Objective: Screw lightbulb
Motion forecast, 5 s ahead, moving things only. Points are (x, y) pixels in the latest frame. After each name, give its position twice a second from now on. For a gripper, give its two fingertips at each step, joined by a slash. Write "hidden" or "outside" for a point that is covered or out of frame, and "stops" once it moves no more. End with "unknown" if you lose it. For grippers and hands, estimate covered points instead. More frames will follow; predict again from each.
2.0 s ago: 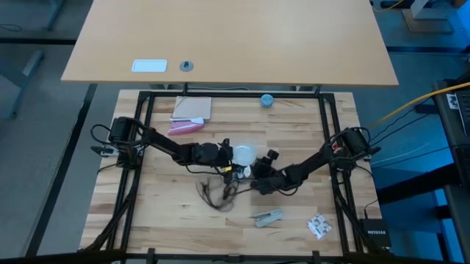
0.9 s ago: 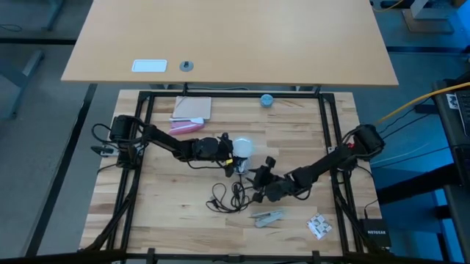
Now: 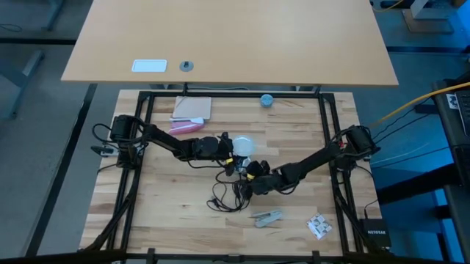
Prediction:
black power cord: (231, 196) (222, 193) (221, 192) (222, 192) (228, 194) (236, 195) (251, 196) (255, 195) (255, 195) (261, 191) (265, 187)
robot's right gripper: (239, 180)/(243, 175) (235, 185)/(239, 181) (235, 184)/(239, 181) (239, 178)/(244, 174) (244, 175)/(249, 171) (247, 168)/(251, 163) (255, 164)/(259, 159) (251, 178)/(254, 172) (253, 177)/(256, 172) (256, 175)/(259, 169) (261, 170)/(264, 164)

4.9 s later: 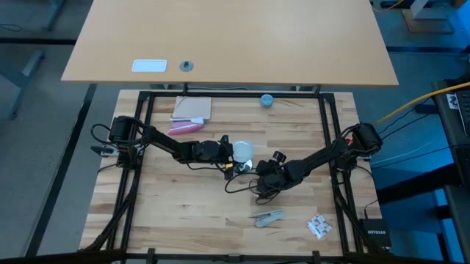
chrome lamp base: (243, 164) (243, 166) (244, 167) (244, 168) (243, 169) (243, 171) (243, 174) (244, 173) stops
black power cord: (265, 188) (267, 182) (269, 175) (270, 169) (269, 165) (269, 164) (269, 164) (269, 161) (268, 158) (267, 156) (263, 152)
robot's right gripper: (261, 172)/(264, 166) (262, 160)/(263, 160) (263, 155)/(263, 155) (259, 149)/(259, 148) (258, 146)/(258, 145) (256, 154)/(257, 151) (256, 159)/(257, 151) (255, 176)/(257, 167) (247, 181)/(249, 172) (249, 173)/(249, 170) (252, 163)/(252, 163)

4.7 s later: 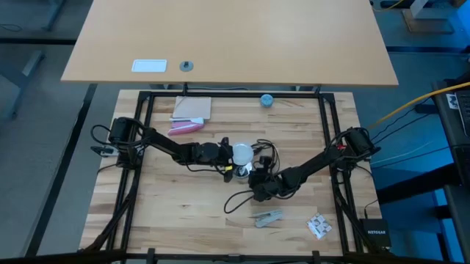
black power cord: (267, 155) (261, 149) (255, 143) (252, 139) (252, 139) (252, 139) (251, 139) (250, 139) (246, 140) (240, 140) (235, 141)
robot's right gripper: (251, 171)/(251, 170) (252, 158)/(252, 158) (253, 169)/(253, 168) (249, 175)/(249, 174) (247, 176)/(247, 175) (246, 181)/(247, 179) (245, 181)/(245, 174) (249, 177)/(249, 170) (250, 163)/(252, 156) (252, 164)/(253, 157) (256, 163)/(257, 156)

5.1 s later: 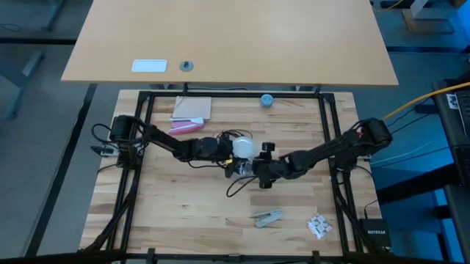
black power cord: (234, 141) (225, 148) (216, 156) (213, 159) (211, 160) (211, 163) (213, 171) (215, 178) stops
robot's right gripper: (255, 166)/(255, 159) (248, 172)/(249, 165) (249, 162)/(251, 155) (252, 163)/(253, 156) (247, 177)/(248, 169) (244, 175)/(245, 168) (251, 170)/(254, 164) (254, 161)/(258, 155) (254, 170)/(256, 163) (248, 174)/(250, 167) (245, 175)/(247, 168)

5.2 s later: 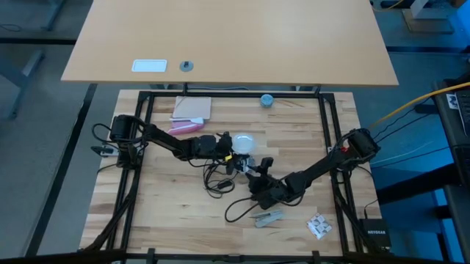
black power cord: (219, 180) (225, 181) (228, 186) (230, 189) (231, 189) (232, 188) (239, 186) (246, 183) (252, 181) (257, 188) (259, 193)
robot's right gripper: (246, 171)/(248, 165) (252, 167)/(254, 160) (255, 158)/(258, 153) (247, 167)/(249, 160) (245, 171)/(246, 164) (238, 175)/(240, 168) (243, 174)/(245, 167) (250, 168)/(253, 161) (260, 159)/(263, 153) (263, 152)/(265, 147) (260, 167)/(262, 160)

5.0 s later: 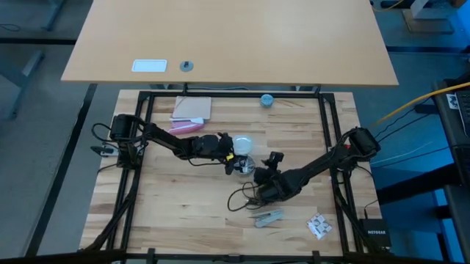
chrome lamp base: (245, 164) (245, 162) (245, 162) (244, 163) (244, 164) (244, 159) (243, 156) (242, 155) stops
black power cord: (259, 193) (260, 190) (261, 188) (264, 181) (267, 173) stops
robot's left gripper: (246, 151)/(247, 157) (246, 150)/(247, 156) (246, 151)/(247, 157) (246, 154)/(247, 160) (246, 156)/(247, 162) (245, 149)/(247, 155) (244, 144)/(246, 150) (243, 145)/(246, 154) (240, 144)/(243, 154) (223, 145)/(227, 156) (205, 143)/(209, 153)
robot's right gripper: (260, 167)/(262, 160) (254, 173)/(256, 166) (255, 167)/(257, 161) (260, 157)/(262, 151) (260, 149)/(262, 144) (259, 147)/(260, 141) (258, 167)/(258, 160) (257, 165)/(257, 159) (260, 164)/(260, 157) (265, 161)/(264, 154) (269, 152)/(270, 143)

